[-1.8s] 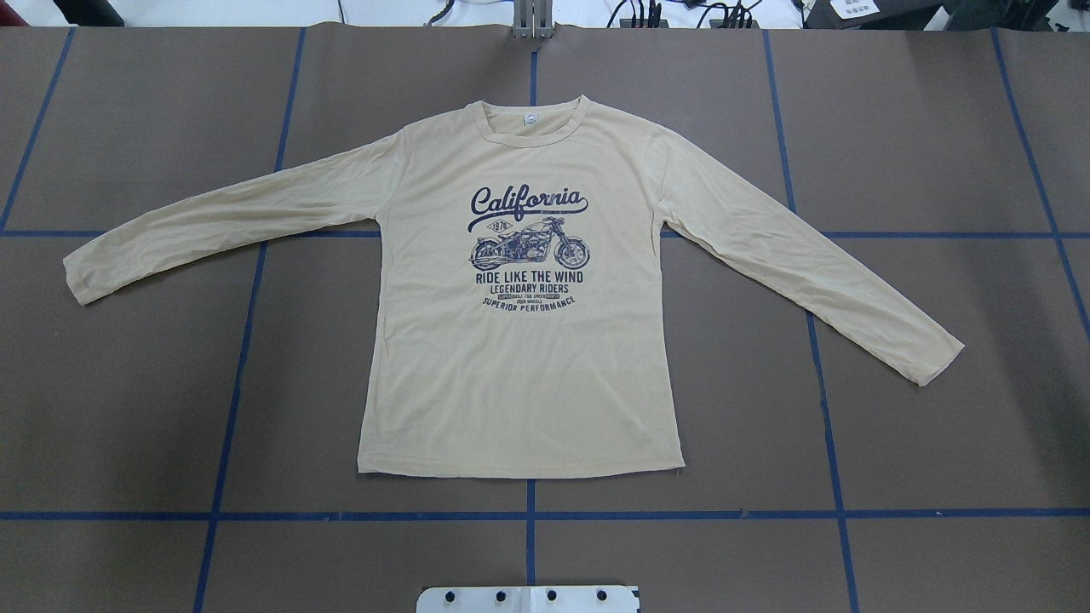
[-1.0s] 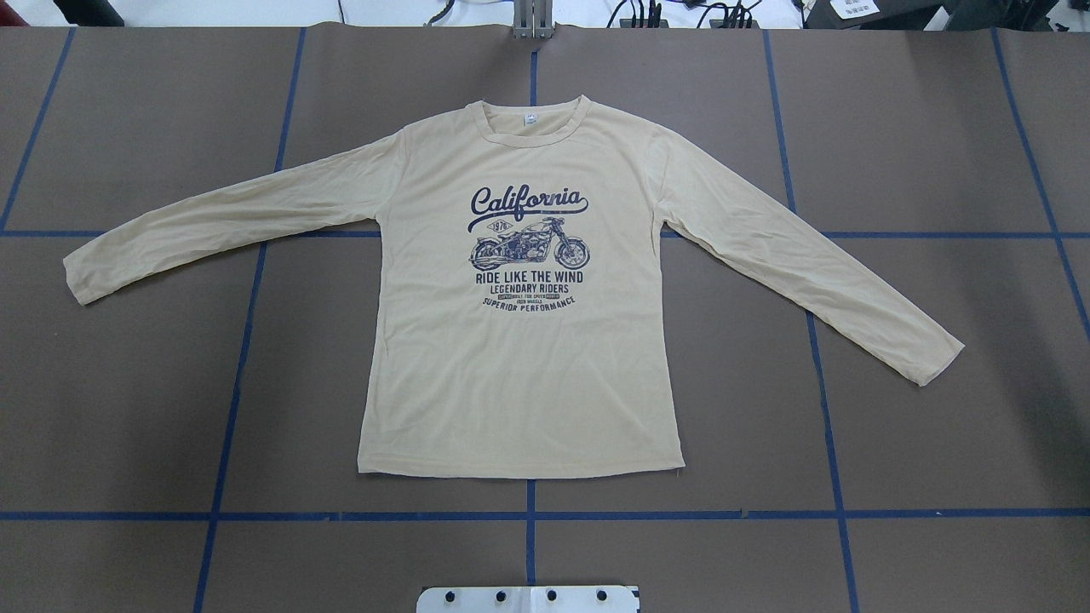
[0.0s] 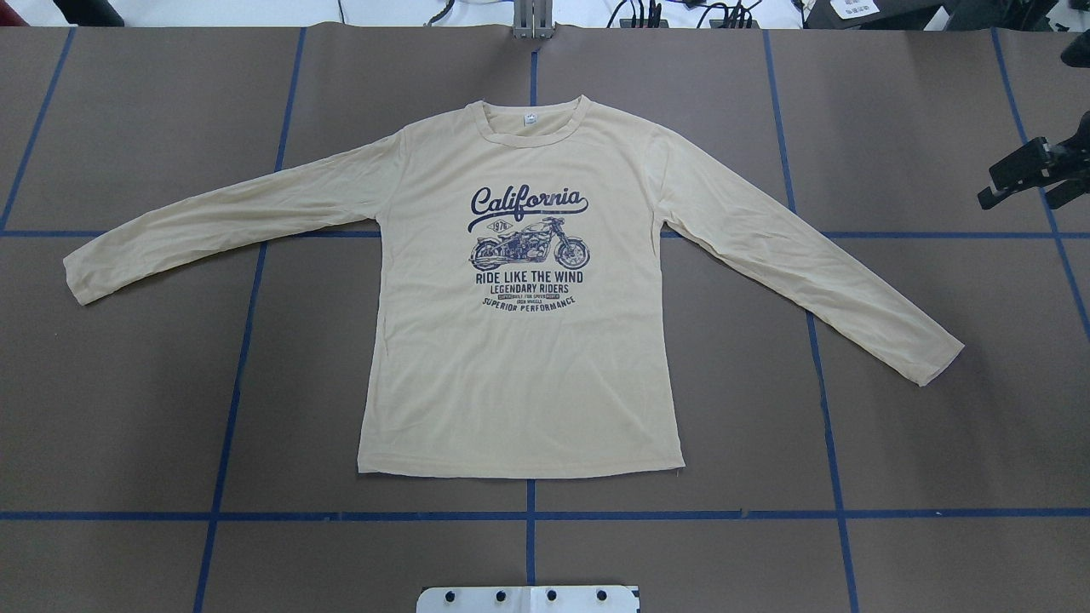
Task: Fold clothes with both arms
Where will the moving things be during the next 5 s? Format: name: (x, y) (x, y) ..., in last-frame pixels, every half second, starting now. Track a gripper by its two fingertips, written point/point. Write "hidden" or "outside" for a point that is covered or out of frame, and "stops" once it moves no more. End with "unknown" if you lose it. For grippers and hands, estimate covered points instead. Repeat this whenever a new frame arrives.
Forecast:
robot's right gripper: (985, 205)/(1048, 204) (953, 256)/(1009, 249) (933, 292)/(987, 281) (929, 326)/(979, 313) (915, 342)/(965, 328) (920, 350)/(970, 337) (920, 358)/(971, 345) (921, 360)/(968, 348) (922, 357)/(943, 352) (925, 336)/(926, 336) (879, 267)/(880, 267)

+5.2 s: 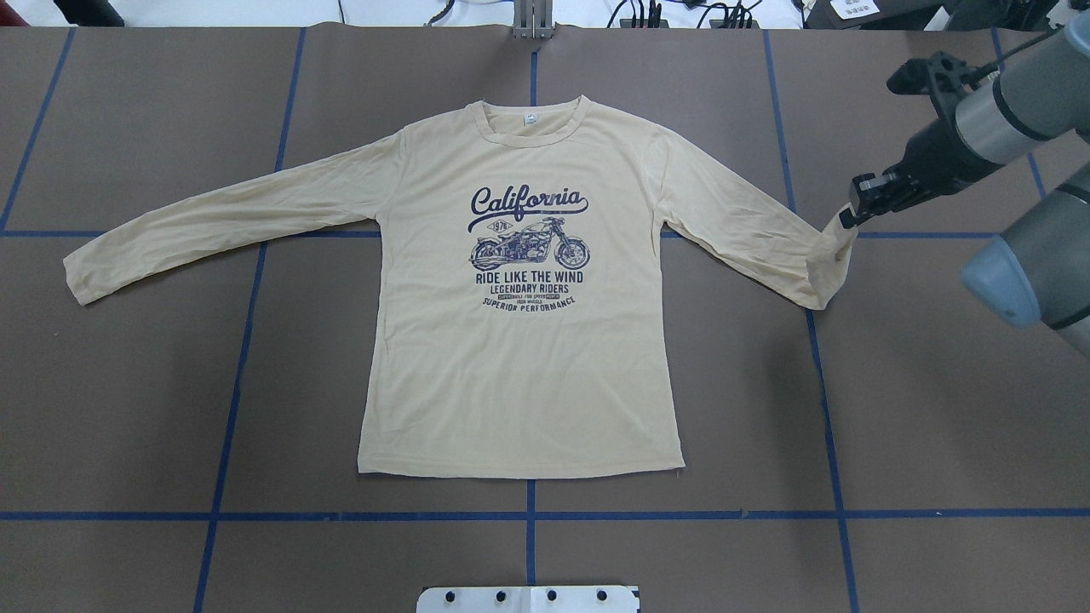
cream long-sleeve shirt: (511, 278) (502, 275) (491, 274) (485, 276) stops
robot's left gripper: outside outside outside outside outside outside outside outside outside outside outside/(15, 173)
robot's right gripper: (841, 221)/(843, 221) (733, 126)/(734, 126) (595, 31)/(596, 31) (504, 30)/(505, 30) (485, 85)/(486, 85) (447, 135)/(449, 135) (415, 135)/(416, 135) (385, 126)/(396, 124) (346, 121)/(408, 112) (389, 133)/(459, 129) (492, 174)/(560, 171)

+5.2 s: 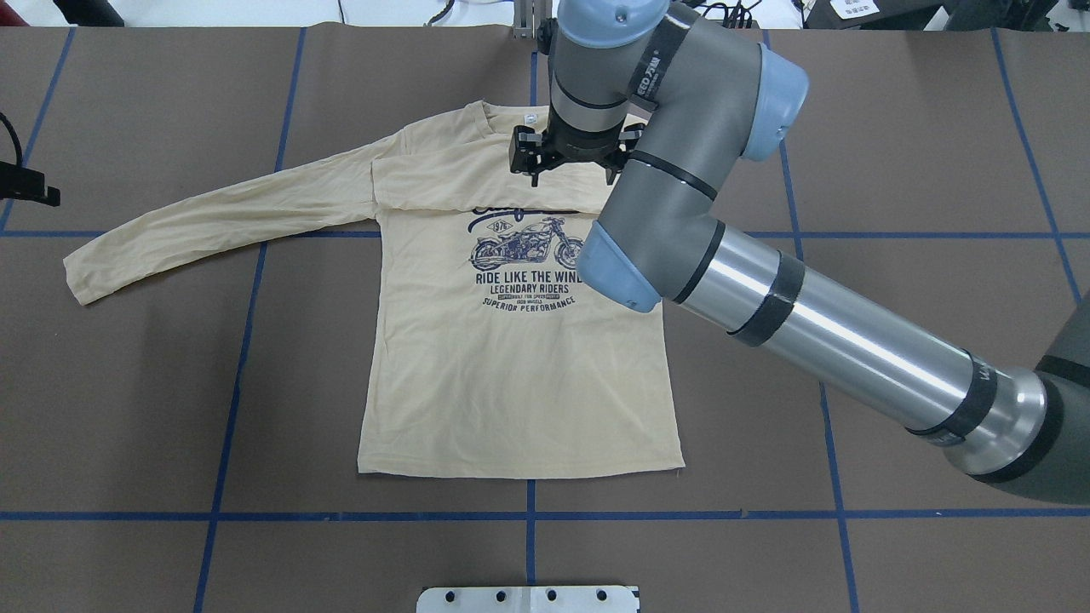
cream long-sleeve shirt: (484, 283) (484, 283) (484, 283) (484, 283) (484, 283) (484, 283) (484, 283) (487, 283) (493, 281) (505, 282) (517, 283)
robot's left gripper: outside/(54, 199) (18, 241)/(80, 237) (30, 261)/(91, 259) (41, 268)/(95, 268) (54, 274)/(100, 273) (68, 274)/(95, 274) (86, 272)/(88, 272) (112, 259)/(113, 259) (137, 191)/(138, 190) (237, 116)/(238, 115) (341, 28)/(342, 27)
robot's right gripper: (536, 180)/(605, 178) (601, 174)/(671, 171) (658, 180)/(730, 173) (668, 181)/(740, 173) (669, 181)/(741, 173) (670, 179)/(742, 171) (673, 175)/(745, 168) (686, 171)/(758, 164) (722, 177)/(794, 170) (765, 183)/(837, 176) (780, 190)/(852, 182)

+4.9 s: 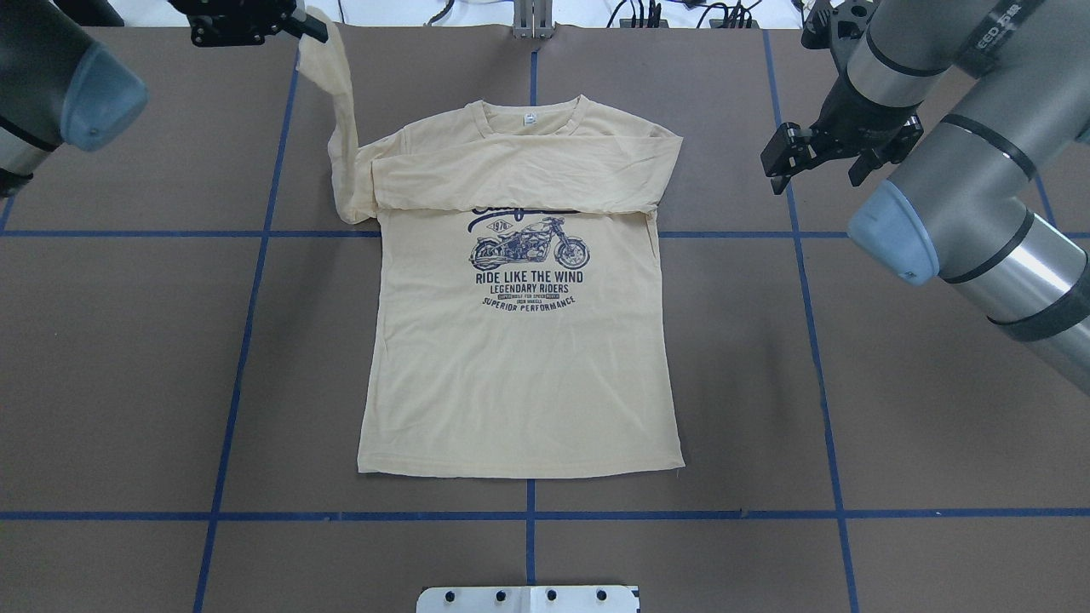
robot's left gripper: (327, 38)/(329, 37) (444, 6)/(445, 4) (519, 13)/(521, 11) (563, 35)/(564, 34) (596, 93)/(597, 92) (616, 151)/(617, 150) (614, 195)/(615, 195) (618, 194)/(619, 194) (639, 189)/(640, 189) (645, 190)/(646, 189) (649, 185)/(650, 185)
robot's right gripper: (778, 189)/(849, 181) (794, 192)/(865, 185) (801, 189)/(873, 183) (805, 186)/(877, 181) (806, 187)/(878, 182) (806, 188)/(878, 183) (805, 188)/(877, 183) (799, 189)/(870, 185) stops

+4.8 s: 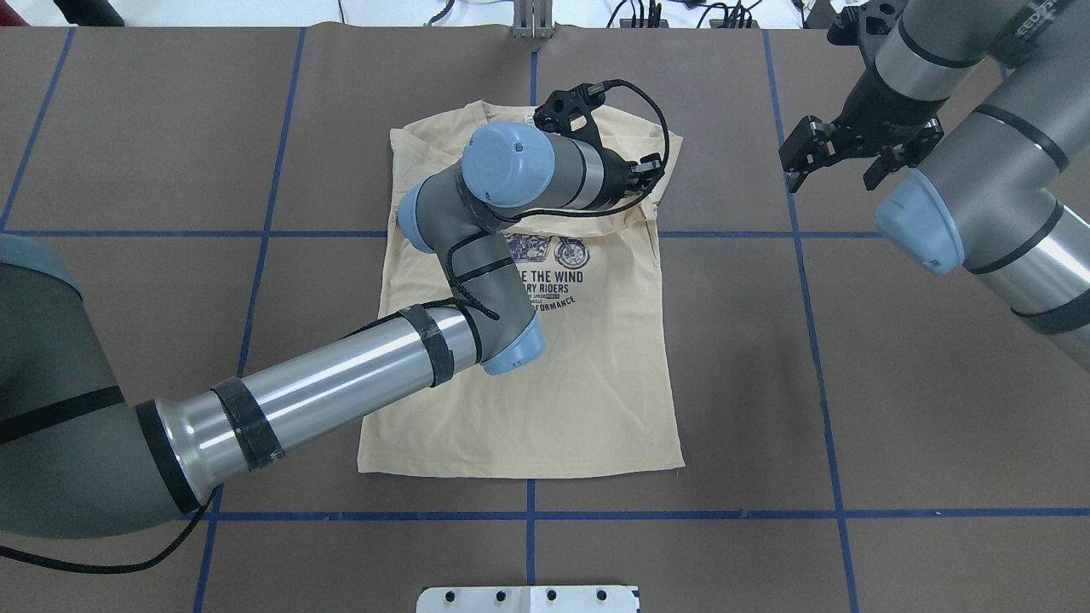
robot's left gripper: (645, 187)/(646, 186) (648, 183)/(649, 183) (615, 173)/(616, 173) (580, 168)/(581, 167) (577, 178)/(578, 178) (582, 193)/(586, 193) (539, 211)/(587, 208) (501, 228)/(559, 224) (393, 277)/(453, 273) (328, 312)/(389, 309) (328, 319)/(388, 315)
robot's right gripper: (792, 188)/(863, 185) (792, 184)/(863, 182) (790, 180)/(861, 178) (786, 175)/(858, 172) (786, 172)/(858, 169) (789, 168)/(861, 166) (789, 168)/(861, 166) (778, 177)/(850, 176) (702, 243)/(770, 251) (645, 339)/(712, 346) (626, 407)/(693, 413)

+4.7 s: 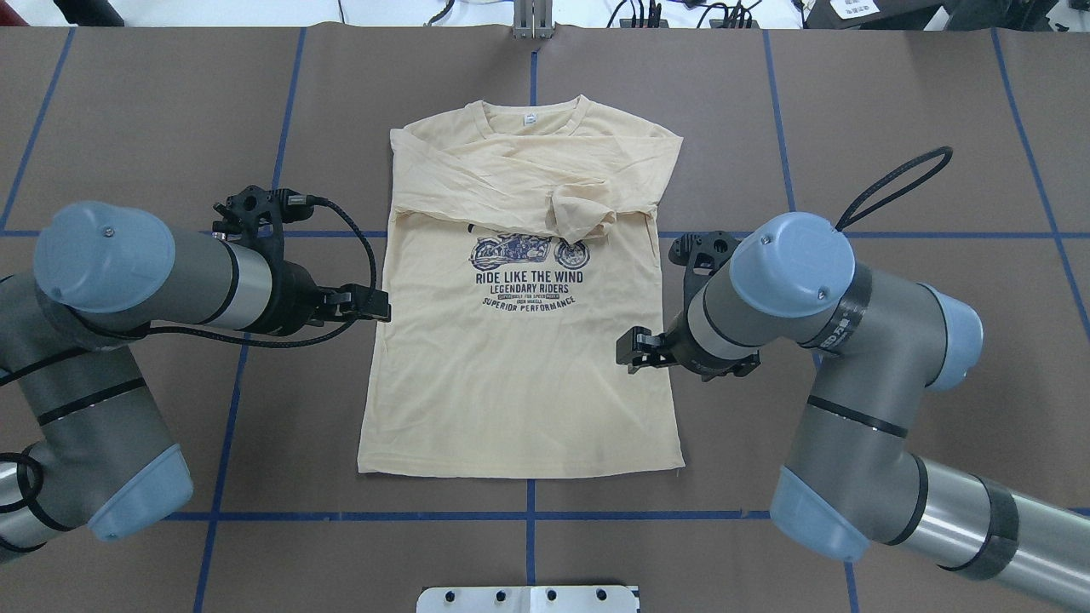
robot's left gripper: (327, 316)/(387, 312) (330, 321)/(390, 318) (335, 326)/(395, 324) (337, 330)/(398, 327) (337, 330)/(398, 328) (338, 330)/(398, 328) (341, 335)/(400, 333) (356, 393)/(415, 390) (346, 431)/(404, 428) (354, 460)/(405, 460) (360, 466)/(402, 466)
robot's right gripper: (634, 363)/(701, 370) (629, 420)/(695, 426) (638, 444)/(704, 449) (643, 451)/(707, 455) (645, 457)/(701, 460) (663, 461)/(681, 462) (666, 461)/(668, 461) (660, 458)/(663, 458) stops

